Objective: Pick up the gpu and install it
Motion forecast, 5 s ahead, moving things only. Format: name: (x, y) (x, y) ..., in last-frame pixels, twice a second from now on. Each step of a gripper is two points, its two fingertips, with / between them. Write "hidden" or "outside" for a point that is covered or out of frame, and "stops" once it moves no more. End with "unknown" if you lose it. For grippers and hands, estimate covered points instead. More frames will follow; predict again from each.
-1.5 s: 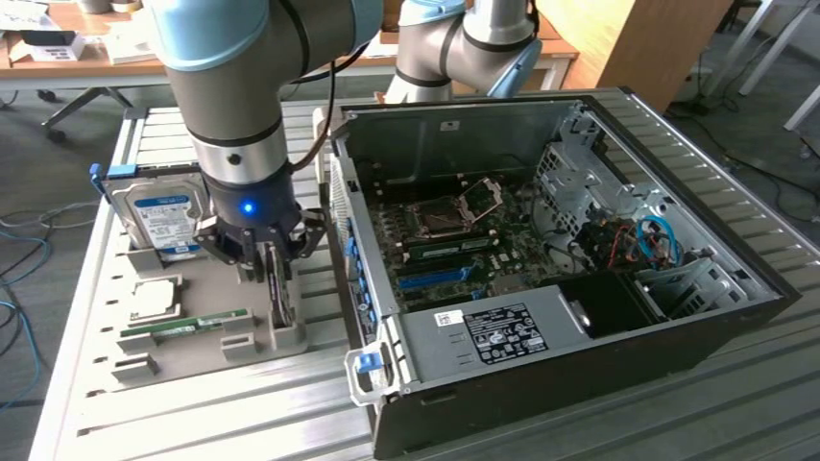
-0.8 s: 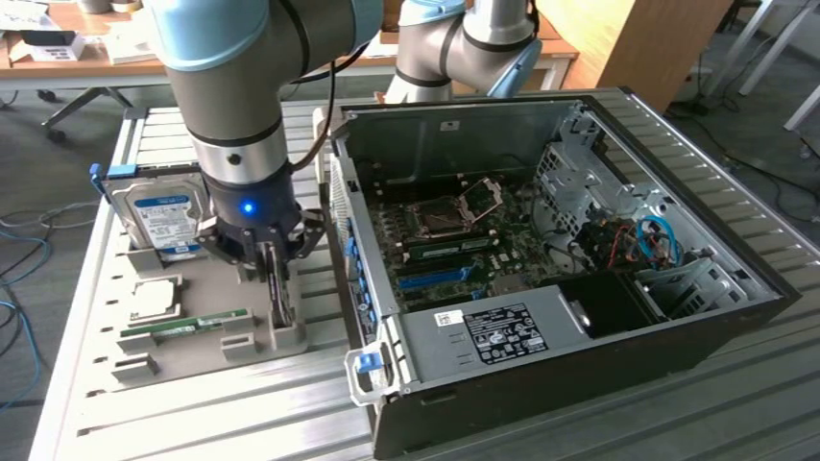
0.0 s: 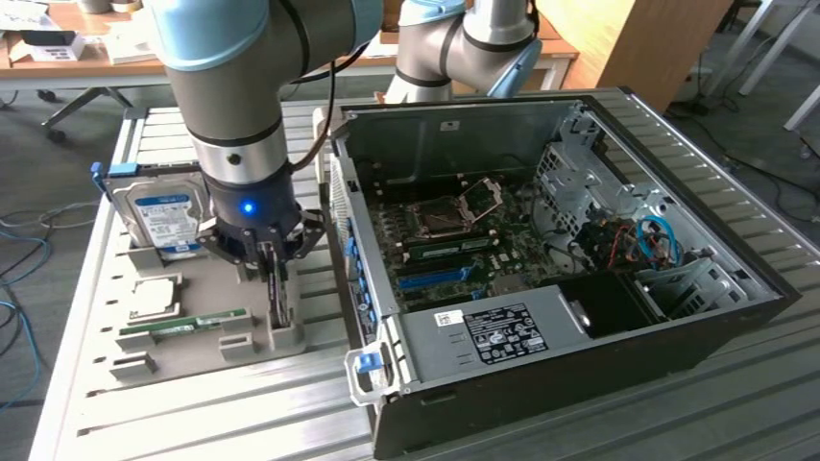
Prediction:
green graphics card: (277, 280) (277, 280) (277, 280) (277, 279) (275, 274) (273, 267) (271, 259) (269, 249) stops
gripper: (285, 275)/(270, 277) (285, 275)/(270, 277) (285, 275)/(270, 277) (285, 275)/(270, 277) (284, 270)/(269, 271) (283, 263)/(268, 264) (281, 255)/(266, 256) (279, 245)/(263, 247) stops

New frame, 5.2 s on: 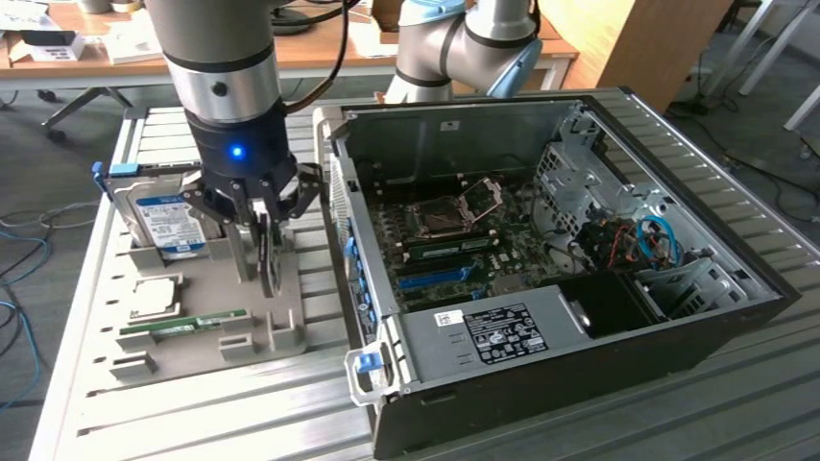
green graphics card: (268, 245) (267, 238) (266, 232) (264, 222) (261, 206) (258, 191) (254, 175) (251, 163) (250, 158) (258, 157) (272, 155)
gripper: (278, 240)/(263, 241) (277, 239)/(262, 241) (276, 232)/(260, 234) (273, 218)/(257, 221) (270, 203)/(253, 205) (267, 186)/(250, 189) (264, 170)/(246, 173) (261, 157)/(243, 160) (261, 155)/(242, 157) (265, 154)/(246, 157) (279, 153)/(260, 155)

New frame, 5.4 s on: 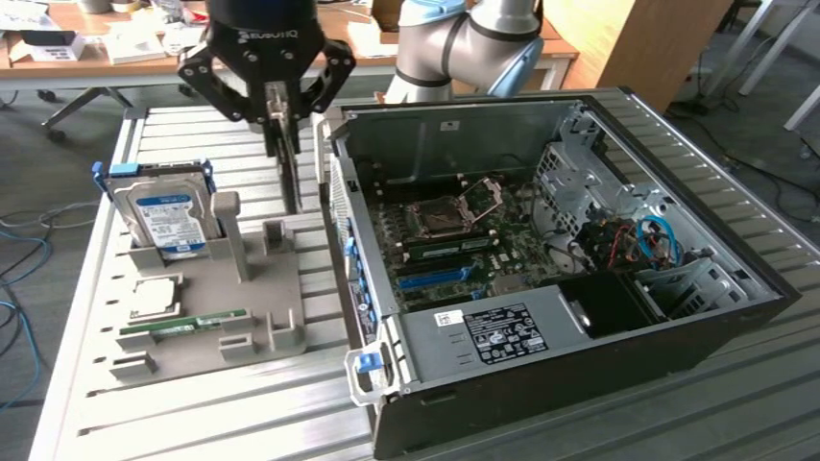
green graphics card: (286, 154) (302, 151) (317, 149) (332, 149) (346, 147) (361, 146) (375, 145) (392, 143) (409, 141) (427, 139) (446, 137)
gripper: (292, 150)/(273, 152) (308, 148)/(290, 150) (324, 146)/(306, 148) (337, 145)/(320, 147) (350, 144)/(333, 145) (364, 142)/(347, 144) (378, 141)/(361, 143) (393, 140)/(377, 141) (410, 138)/(395, 140) (428, 137)/(413, 138) (446, 135)/(432, 136)

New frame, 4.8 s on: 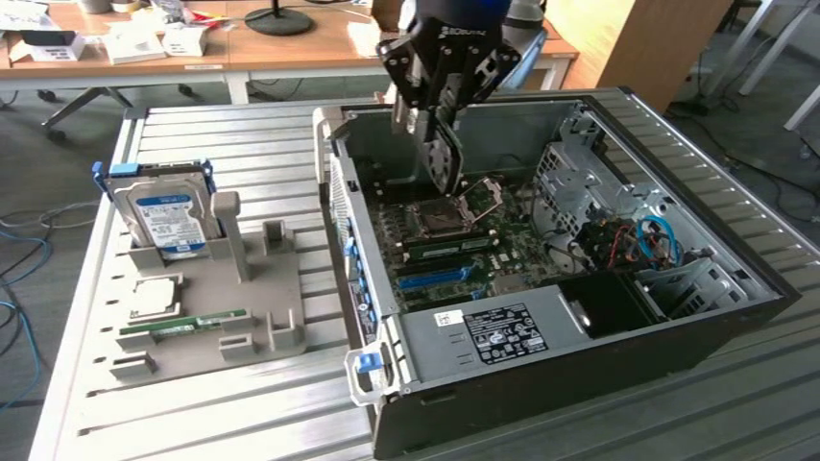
green graphics card: (438, 138) (456, 136) (473, 134) (482, 133) (483, 133) (491, 132) (502, 131) (515, 130) (527, 128) stops
gripper: (439, 136)/(424, 137) (457, 134)/(442, 136) (473, 133)/(459, 134) (484, 132)/(470, 133) (484, 132)/(470, 133) (492, 131)/(478, 132) (503, 130)/(490, 131) (517, 129)/(504, 130) (532, 127)/(519, 129) (544, 126)/(532, 128) (547, 126)/(535, 127)

